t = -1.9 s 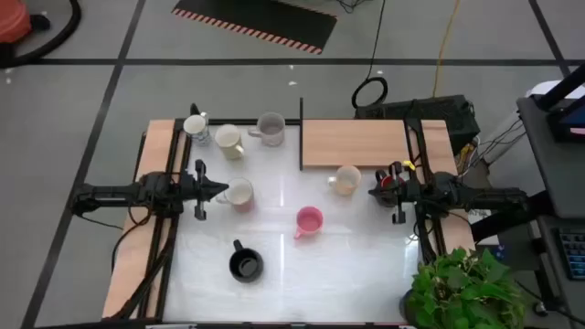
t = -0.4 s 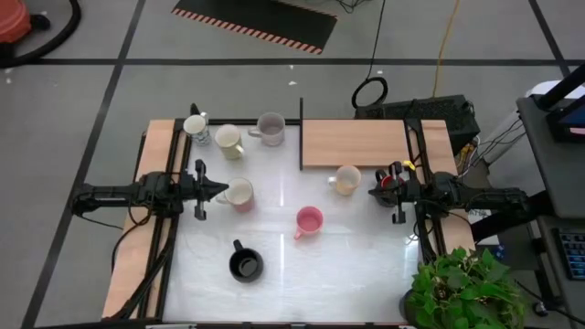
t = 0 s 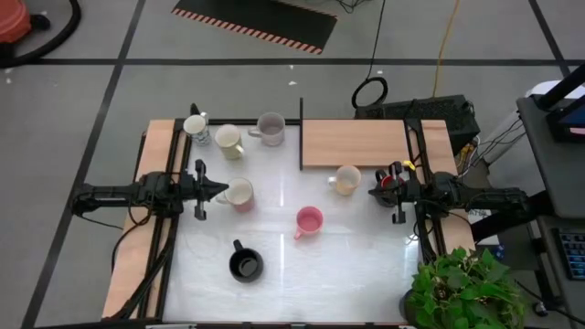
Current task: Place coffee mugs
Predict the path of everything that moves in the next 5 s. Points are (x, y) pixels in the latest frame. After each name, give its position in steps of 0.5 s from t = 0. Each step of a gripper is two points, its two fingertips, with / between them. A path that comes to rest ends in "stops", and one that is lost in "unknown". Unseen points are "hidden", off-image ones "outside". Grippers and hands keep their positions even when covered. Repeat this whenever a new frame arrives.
robot's left gripper: (230, 188)/(230, 188) (230, 188)/(230, 188) (230, 188)/(230, 188) (230, 188)/(230, 188) (230, 188)/(230, 188) (230, 188)/(230, 188) (230, 188)/(230, 188) (230, 188)/(230, 188) (230, 192)/(230, 192) (228, 190)/(228, 191) (221, 158)/(221, 159)
robot's right gripper: (367, 194)/(367, 194) (367, 194)/(367, 194) (367, 194)/(367, 194) (367, 194)/(367, 194) (367, 194)/(367, 194) (367, 189)/(367, 189) (367, 189)/(367, 189) (367, 184)/(367, 184) (372, 182)/(372, 182) (382, 179)/(382, 179) (368, 184)/(368, 184)

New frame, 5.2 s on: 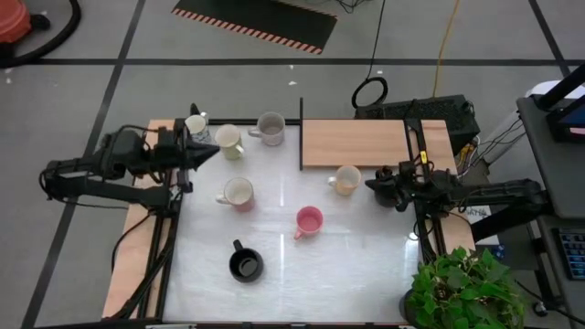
red mug with white interior: (239, 195) (239, 195) (239, 195) (239, 195) (239, 195) (239, 195) (239, 195) (239, 195) (239, 194) (250, 192) (281, 190)
robot's left gripper: (226, 148)/(226, 148) (258, 145)/(258, 145) (265, 146)/(265, 147) (267, 147)/(267, 147) (245, 175)/(247, 176) (248, 186)/(260, 196) (240, 196)/(252, 206) (236, 198)/(247, 209) (242, 202)/(243, 206) (256, 197)/(256, 198) (272, 195)/(271, 196)
robot's right gripper: (364, 184)/(364, 184) (371, 178)/(371, 178) (369, 177)/(369, 177) (363, 174)/(363, 174) (362, 175)/(362, 175) (362, 175)/(362, 175) (361, 177)/(361, 177) (358, 180)/(358, 180) (363, 172)/(363, 172) (353, 158)/(353, 158) (331, 167)/(331, 167)

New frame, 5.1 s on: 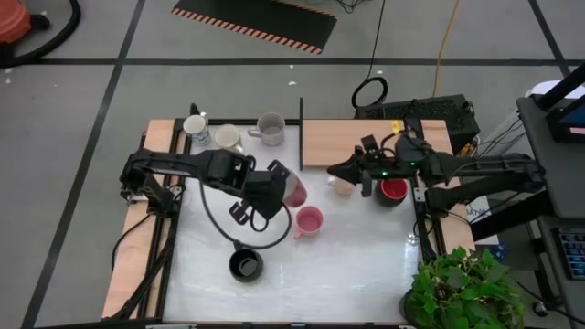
red mug with white interior: (290, 189) (294, 188) (298, 188) (296, 193) (295, 198) (294, 202) (292, 206) (292, 207) (292, 206) (292, 202) (291, 194)
robot's left gripper: (275, 196)/(274, 197) (279, 198)/(278, 199) (280, 195)/(279, 196) (281, 198)/(280, 199) (280, 201)/(279, 202) (280, 199)/(279, 200) (278, 202)/(276, 202) (277, 200)/(276, 201) (278, 199)/(277, 200) (282, 196)/(276, 202) (289, 178)/(278, 204)
robot's right gripper: (327, 171)/(327, 170) (324, 188)/(322, 176) (316, 204)/(312, 186) (315, 210)/(310, 190) (309, 223)/(301, 204) (309, 217)/(301, 202) (306, 226)/(295, 213) (305, 222)/(294, 213) (304, 220)/(293, 213) (301, 216)/(291, 208) (298, 203)/(288, 194)

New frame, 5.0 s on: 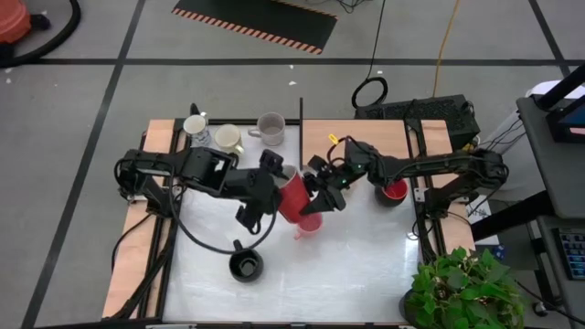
red mug with white interior: (291, 194) (286, 172) (284, 161) (286, 155) (286, 151) (286, 147) (286, 143) (291, 138) (296, 133) (292, 133) (301, 134)
robot's left gripper: (289, 178)/(278, 204) (283, 149)/(283, 183) (288, 133)/(293, 158) (284, 136)/(287, 154) (284, 144)/(285, 162) (276, 150)/(276, 168) (274, 157)/(274, 159) (275, 138)/(275, 140) (283, 148)/(283, 150) (282, 149)/(282, 151) (298, 150)/(297, 152)
robot's right gripper: (298, 203)/(288, 194) (294, 184)/(287, 174) (294, 179)/(287, 164) (294, 174)/(287, 156) (293, 170)/(288, 147) (293, 165)/(289, 143) (297, 164)/(296, 144) (320, 154)/(325, 133) (306, 135)/(318, 114) (305, 134)/(317, 111) (310, 126)/(325, 116)

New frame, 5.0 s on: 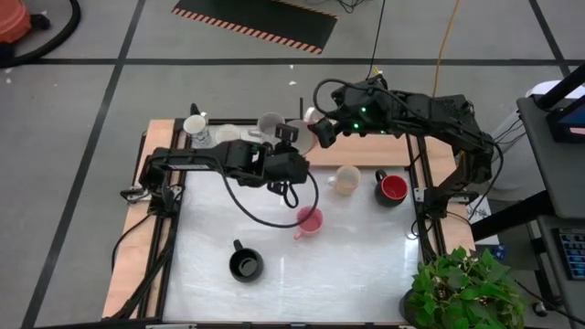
red mug with white interior: (301, 134) (302, 134) (305, 135) (311, 137) (320, 133) (335, 120) (344, 112) (348, 108) (358, 105) (374, 105) (381, 109)
potted green plant: (460, 292) (460, 292) (460, 292) (460, 292) (460, 292) (460, 292) (462, 292) (467, 291) (476, 289) (490, 284) (495, 281)
robot's left gripper: (298, 150)/(297, 152) (298, 143)/(298, 144) (302, 150)/(302, 152) (315, 155)/(315, 159) (316, 142)/(320, 164) (268, 112)/(283, 132) (235, 122)/(250, 141) (238, 127)/(249, 142) (240, 129)/(247, 141) (242, 135)/(248, 147) (242, 135)/(249, 147)
robot's right gripper: (310, 126)/(325, 116) (310, 133)/(321, 126) (318, 134)/(323, 131) (321, 132)/(321, 132) (333, 121)/(333, 121) (349, 105)/(349, 105) (366, 90)/(366, 90) (364, 94)/(364, 94) (374, 90)/(374, 90) (389, 96)/(389, 96) (394, 93)/(394, 93)

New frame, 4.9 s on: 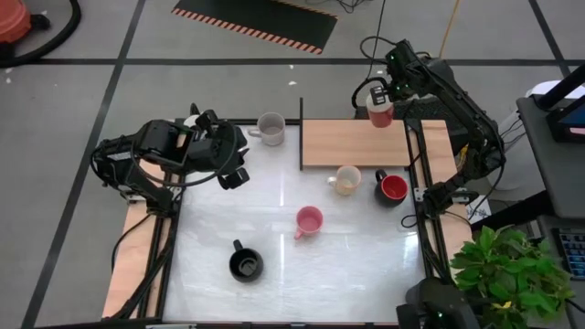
red mug with white interior: (380, 109) (384, 111) (388, 114) (392, 116) (397, 118) stops
potted green plant: (495, 281) (494, 277) (493, 272) (490, 266) (479, 254) (467, 246) (450, 253) stops
robot's left gripper: (242, 136)/(249, 148) (241, 131)/(248, 143) (242, 126)/(250, 137) (245, 126)/(253, 136) (245, 125)/(253, 136) (244, 122)/(252, 133) (245, 123)/(252, 134) (249, 122)/(257, 132) (252, 124)/(259, 135) (253, 133)/(259, 144) (252, 147)/(257, 160)
robot's right gripper: (393, 94)/(393, 94) (398, 101)/(398, 101) (402, 100)/(403, 100) (401, 107)/(402, 107) (403, 105)/(406, 104) (399, 104)/(408, 101) (393, 97)/(403, 95) (392, 101)/(401, 99) (384, 120)/(391, 120) (356, 169)/(363, 168) (378, 225)/(382, 220)

